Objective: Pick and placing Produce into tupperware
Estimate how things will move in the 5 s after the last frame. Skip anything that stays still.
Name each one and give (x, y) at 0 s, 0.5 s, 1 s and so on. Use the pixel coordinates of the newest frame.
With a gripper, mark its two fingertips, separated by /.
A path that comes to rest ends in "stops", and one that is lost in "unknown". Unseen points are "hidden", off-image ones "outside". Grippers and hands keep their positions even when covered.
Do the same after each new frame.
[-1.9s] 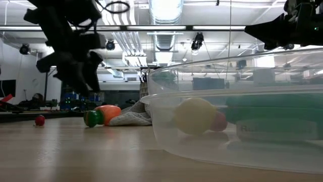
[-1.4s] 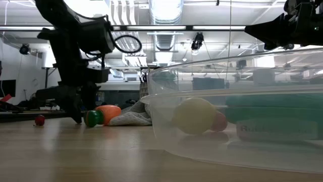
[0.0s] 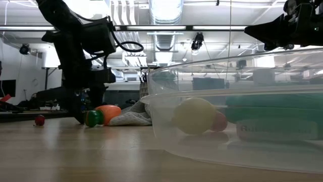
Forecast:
dark purple toy cherry: hidden hidden hidden (92, 111) (101, 101) (132, 63) (163, 29) (193, 5) (209, 3) (200, 54) (185, 129)
robot's left gripper: (99, 116)/(84, 124) (96, 118)/(85, 124) (93, 119)/(88, 122) (102, 112)/(96, 115) (105, 103)/(101, 105) (140, 57)/(138, 56) (171, 15)/(167, 10) (202, 4)/outside outside (219, 10)/outside (189, 45)/(179, 31)

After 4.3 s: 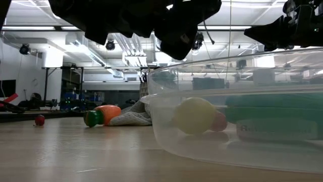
dark purple toy cherry: (208, 4) (187, 128) (182, 130) stops
orange toy carrot with green top: (103, 116) (103, 116) (103, 116) (103, 116) (103, 116) (103, 116) (103, 116) (103, 116) (102, 116) (103, 115) (113, 104)
robot's left gripper: (220, 6)/outside (214, 15)/outside (163, 72)/(163, 68) (145, 47)/(151, 42) (121, 71)/(136, 63) (105, 88)/(123, 81) (102, 107)/(119, 104) (99, 113)/(115, 113) (101, 113)/(112, 113) (104, 113)/(109, 113) (114, 102)/(119, 101)

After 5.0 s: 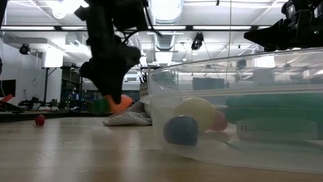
orange toy carrot with green top: (113, 104) (156, 67) (185, 42) (200, 48) (215, 54) (230, 60) (233, 58) (250, 96) (275, 129) stops
robot's left gripper: (114, 102)/(119, 101) (157, 67)/(162, 62) (187, 45)/(192, 34) (227, 23)/(234, 3) (221, 33)/(224, 14) (232, 64)/(236, 50) (235, 64)/(239, 50) (234, 68)/(240, 41) (184, 61)/(172, 46) (117, 71)/(106, 74) (68, 83)/(54, 84)

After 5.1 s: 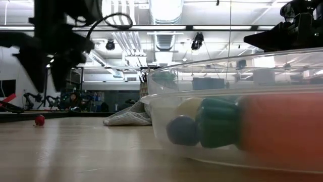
red toy cherry: (40, 120) (40, 120) (40, 120) (40, 120) (40, 120) (44, 119) (68, 110) (99, 88) (127, 72) (147, 66) (178, 20)
robot's left gripper: (60, 89)/(45, 90) (46, 112)/(27, 117) (50, 120)/(29, 124) (55, 121)/(34, 126) (44, 124)/(40, 125) (45, 124)/(44, 124) (67, 115)/(67, 115) (104, 90)/(104, 90) (129, 76)/(129, 76) (149, 70)/(149, 70) (181, 34)/(181, 34)

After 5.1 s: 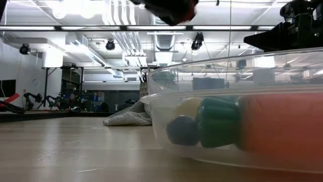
red toy cherry: (185, 11) (213, 39) (215, 42) hidden hidden hidden hidden hidden hidden hidden hidden
robot's left gripper: (192, 18)/(192, 17) (222, 41)/(222, 41) (225, 49)/(223, 47) (226, 54)/(220, 45) (166, 79)/(148, 70) (88, 91)/(86, 84) outside outside outside outside outside
robot's right gripper: (243, 40)/(243, 40) (243, 42)/(243, 42) (243, 45)/(243, 45) (243, 45)/(243, 45) (243, 45)/(243, 45) (245, 24)/(245, 24) (246, 19)/(246, 19) (248, 14)/(248, 14) stops

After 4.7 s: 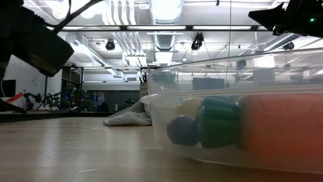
long yellow toy produce piece: hidden (24, 119) (122, 48) (186, 45) (202, 48) hidden hidden hidden hidden hidden hidden
robot's left gripper: outside (13, 130)/(13, 130) (128, 53)/(128, 53) (200, 46)/(200, 45) (204, 54)/(207, 50) (198, 45)/(207, 23) (73, 46)/(73, 40) (23, 44)/(28, 43) outside outside outside

